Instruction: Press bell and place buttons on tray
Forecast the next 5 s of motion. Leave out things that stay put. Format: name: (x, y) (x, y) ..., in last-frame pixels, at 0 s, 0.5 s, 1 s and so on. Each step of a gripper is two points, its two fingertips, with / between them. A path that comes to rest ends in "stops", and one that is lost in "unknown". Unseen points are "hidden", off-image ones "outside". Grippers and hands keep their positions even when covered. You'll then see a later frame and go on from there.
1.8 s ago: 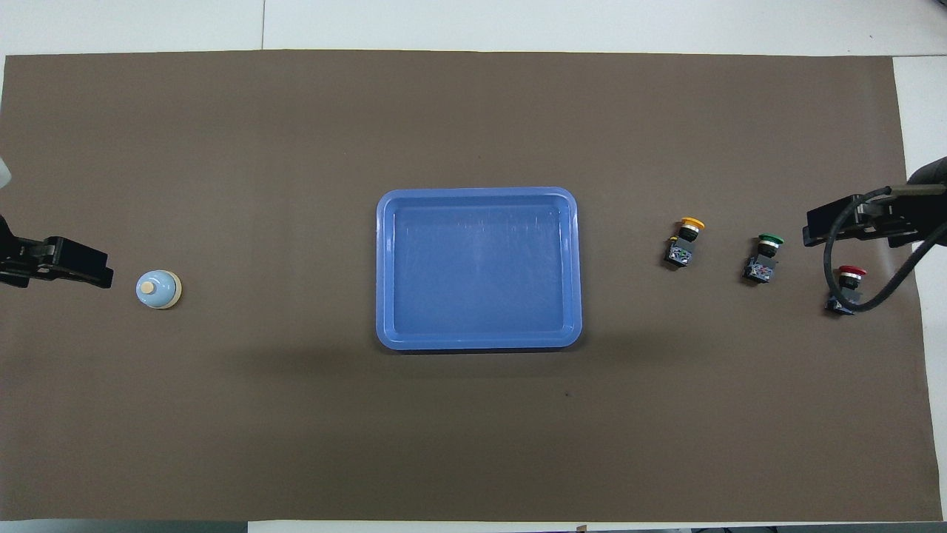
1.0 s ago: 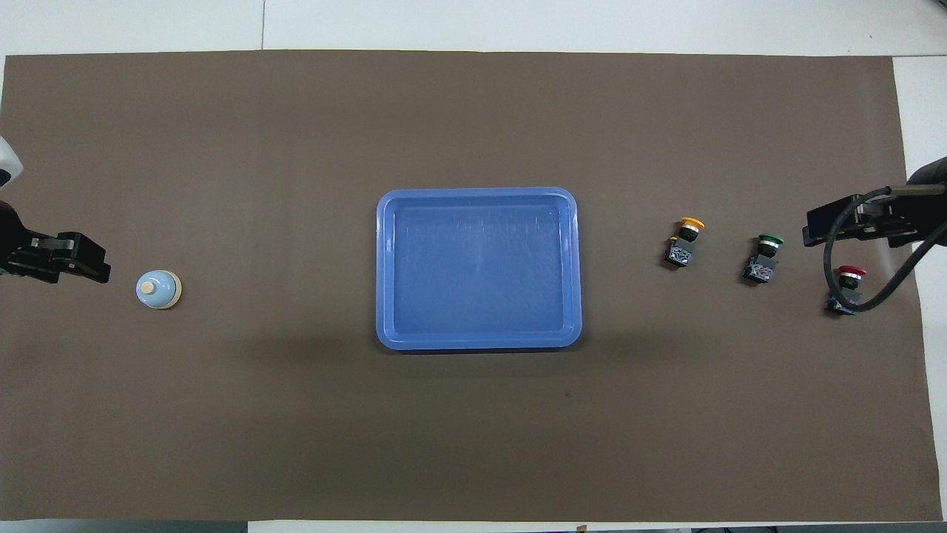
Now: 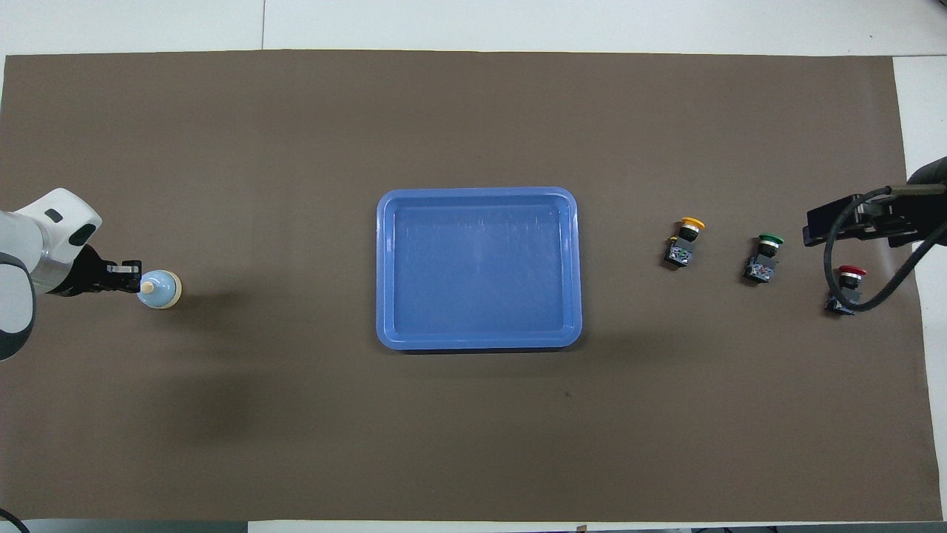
yellow-capped push button: (684, 243) (684, 243) (684, 243) (684, 243) (684, 243) (684, 243) (684, 243) (684, 243) (684, 243) (685, 240) (640, 216)
robot's left gripper: (134, 285)/(133, 285) (147, 286)/(146, 287) (106, 273)/(95, 274) (78, 271)/(7, 275) (81, 271)/(3, 274) (94, 274)/(18, 275) stops
robot's right gripper: (889, 237)/(809, 237) (889, 237)/(809, 237) (889, 237)/(809, 237) (889, 237)/(809, 237) (891, 237)/(810, 237) (878, 245)/(799, 241) (755, 275)/(694, 262) (717, 260)/(667, 245) (708, 255)/(661, 240) (691, 248)/(670, 241) (652, 225)/(627, 222)

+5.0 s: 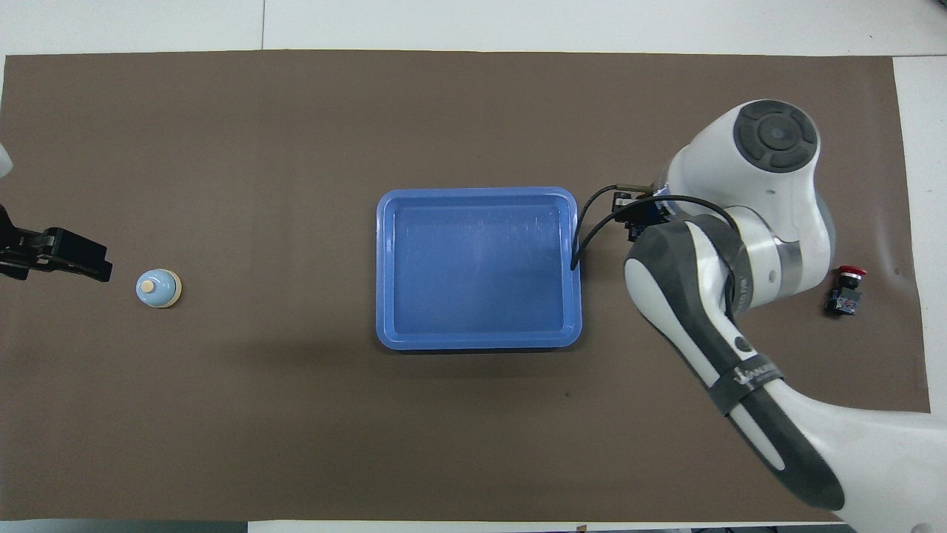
yellow-capped push button: (639, 216) (570, 236) hidden (534, 252) (534, 252) (534, 252) (534, 252) (534, 252) (534, 252) (534, 252) hidden
green-capped push button: hidden (764, 259) (764, 259) (764, 259) (764, 259) (764, 259) (764, 259) (764, 260) (750, 245) (620, 245) hidden
robot's right gripper: (650, 225)/(625, 222) (554, 244)/(531, 247) (547, 250)/(525, 254) (558, 251)/(516, 258) (693, 213)/(633, 205) (800, 237)/(744, 221) (788, 267)/(737, 249) (770, 270)/(739, 259) (766, 264)/(743, 258) (634, 246)/(608, 242) (518, 266)/(494, 266)

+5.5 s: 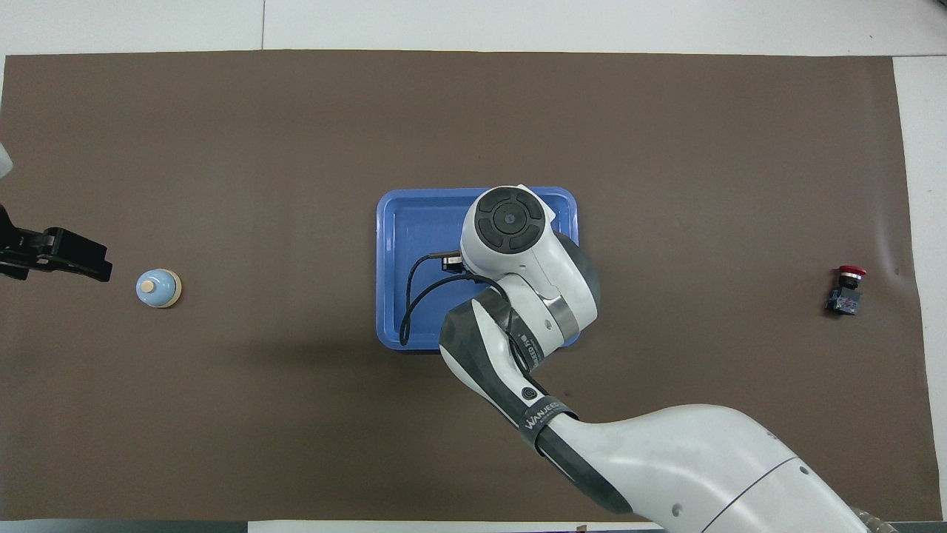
red-capped push button: (846, 290) (846, 290) (846, 290) (846, 290) (846, 290) (846, 290) (855, 291) (838, 267) (743, 231) (563, 226) hidden
robot's right gripper: (495, 267)/(473, 268) (508, 270)/(467, 271) (669, 220)/(608, 207) (831, 216)/(771, 197) (876, 284)/(823, 263) (885, 314)/(834, 293) (870, 313)/(836, 300) (850, 297)/(826, 289) (776, 243)/(749, 236) (573, 248)/(546, 241) (453, 268)/(427, 268)

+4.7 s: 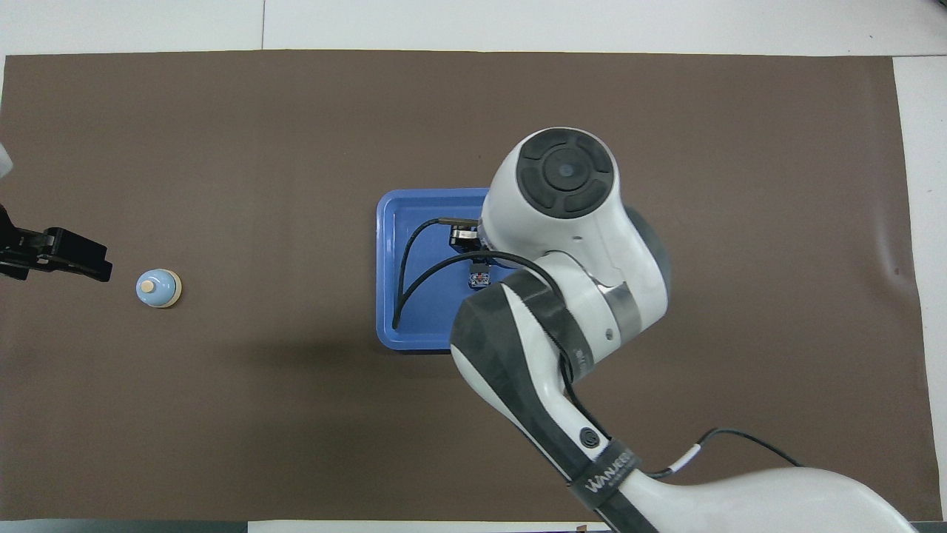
red-capped push button: (478, 240) hidden hidden hidden (422, 280) stops
robot's right gripper: (516, 255)/(488, 251) (442, 274)/(417, 275) (440, 286)/(417, 286) (441, 302)/(400, 296) (522, 253)/(468, 234) (709, 204)/(644, 192) (837, 220)/(763, 217) (904, 259)/(822, 254) (908, 250)/(826, 245) stops

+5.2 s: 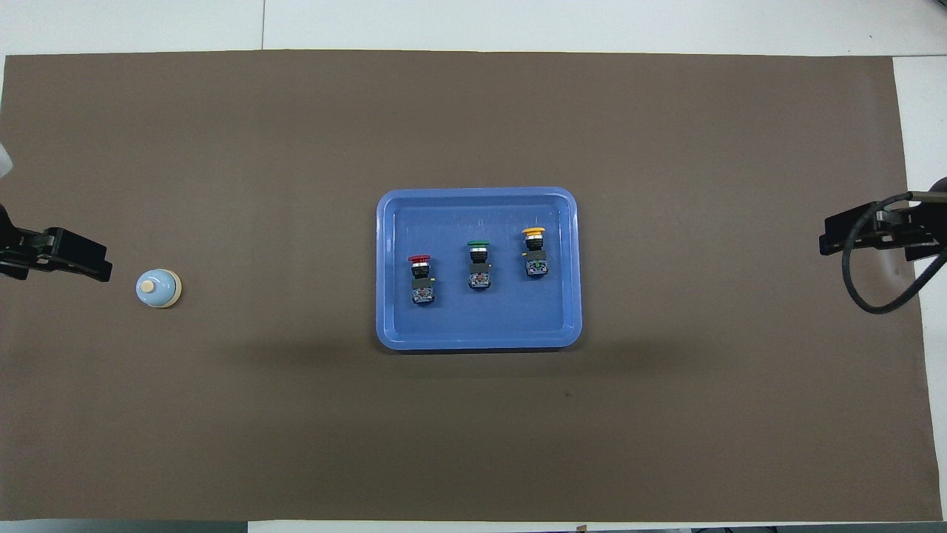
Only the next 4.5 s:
robot's left gripper: (102, 273)/(24, 272) (102, 273)/(25, 272) (105, 286)/(49, 285) (106, 301)/(105, 301) (134, 296)/(134, 296) (143, 291)/(142, 291) (133, 283)/(111, 285) (100, 281)/(26, 284) (114, 268)/(41, 269) (124, 267)/(52, 266)

